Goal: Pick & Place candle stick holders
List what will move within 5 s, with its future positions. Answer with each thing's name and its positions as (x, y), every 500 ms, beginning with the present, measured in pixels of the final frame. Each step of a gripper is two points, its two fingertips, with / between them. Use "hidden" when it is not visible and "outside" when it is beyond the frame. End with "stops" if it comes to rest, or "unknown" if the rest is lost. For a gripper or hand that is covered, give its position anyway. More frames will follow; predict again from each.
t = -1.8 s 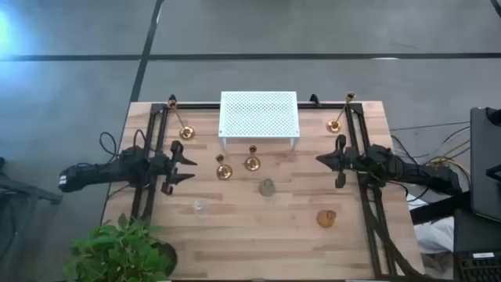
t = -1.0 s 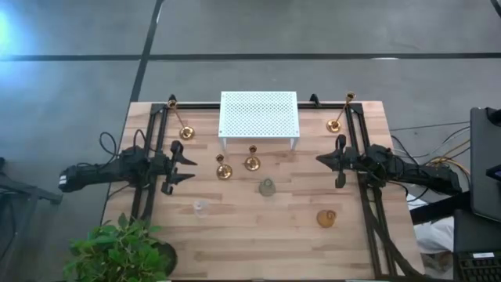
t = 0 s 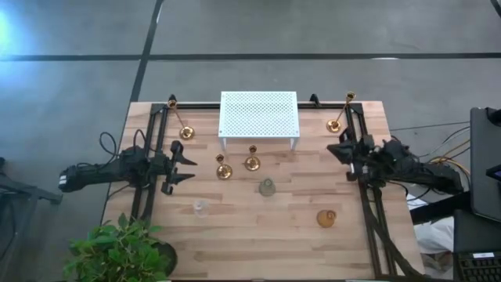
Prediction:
robot's right gripper: (327, 146)/(327, 146) (344, 101)/(344, 101) (282, 123)/(282, 123) (320, 139)/(320, 139) (312, 154)/(313, 154) (321, 140)/(321, 140) (329, 132)/(329, 132) (336, 133)/(339, 133) (337, 122)/(346, 122) stops

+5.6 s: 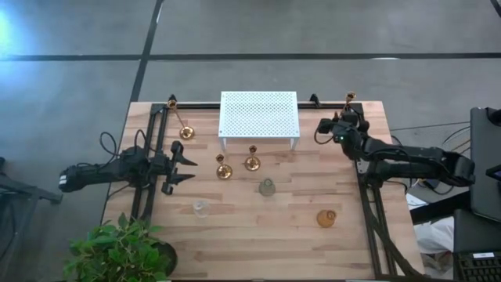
tall gold candlestick holder: (341, 114) (341, 114) (341, 114) (340, 113) (339, 110) (345, 103) (326, 95) (306, 87) (290, 80) stops
robot's right gripper: (335, 113)/(340, 113) (333, 110)/(342, 111) (337, 108)/(342, 109) (340, 108)/(340, 108) (338, 105)/(338, 105) (343, 100)/(343, 100) (339, 81)/(339, 81) (295, 87)/(295, 87) (288, 73)/(288, 73) stops

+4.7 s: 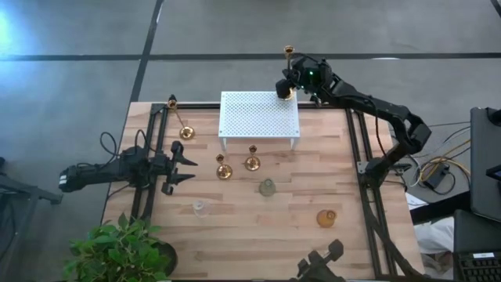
robot's right gripper: (283, 71)/(283, 71) (291, 74)/(291, 74) (284, 74)/(284, 74) (281, 77)/(282, 77) (281, 80)/(282, 79) (281, 80)/(281, 80) (281, 81)/(282, 80) (278, 81)/(286, 76) (290, 88)/(301, 80) (317, 110)/(325, 103) (319, 143)/(324, 137)

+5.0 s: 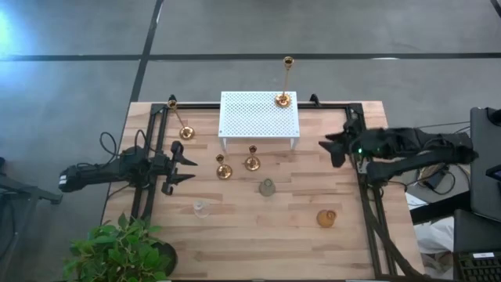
amber glass candle holder: (326, 219) (326, 219) (326, 219) (326, 219) (326, 219) (325, 215) (321, 210) (319, 206) (317, 201) (315, 198) (314, 195)
robot's right gripper: (319, 143)/(324, 137) (324, 175)/(330, 170) (341, 212)/(349, 206) (335, 230)/(346, 221) (326, 236)/(339, 228) (317, 227)/(328, 221) (313, 218)/(323, 213) (311, 215)/(323, 208) (312, 208)/(324, 202) (312, 205)/(325, 198) (310, 197)/(322, 192)

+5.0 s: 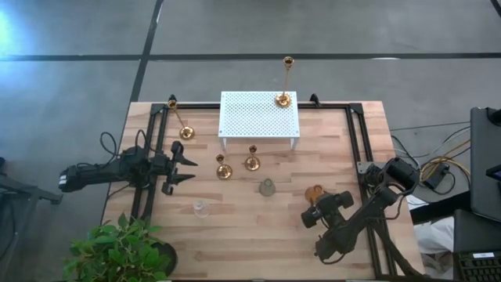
amber glass candle holder: (314, 195) (314, 194) (314, 193) (315, 193) (317, 185) (311, 160) (305, 134) (292, 121) (284, 115) stops
robot's right gripper: (310, 197)/(322, 192) (309, 195)/(323, 188) (310, 187)/(323, 181) (312, 185)/(319, 182) (316, 179)/(323, 176) (317, 163)/(323, 159) (302, 128)/(308, 123) (288, 115)/(293, 109) (277, 109)/(282, 103) (277, 112)/(282, 107) (279, 114)/(284, 109)

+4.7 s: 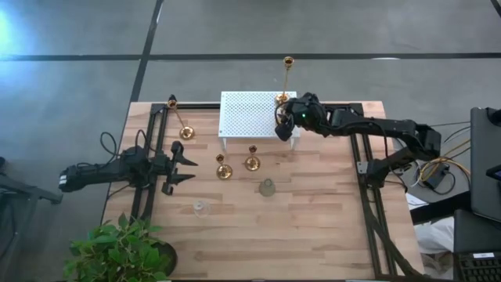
robot's right gripper: (278, 113)/(283, 108) (279, 115)/(284, 110) (279, 115)/(284, 110) (276, 119)/(287, 108) (292, 114)/(304, 103) (298, 122)/(308, 111) (306, 132)/(314, 122) (309, 119)/(312, 116) (303, 116)/(303, 116) (293, 115)/(293, 115) (295, 115)/(295, 115)

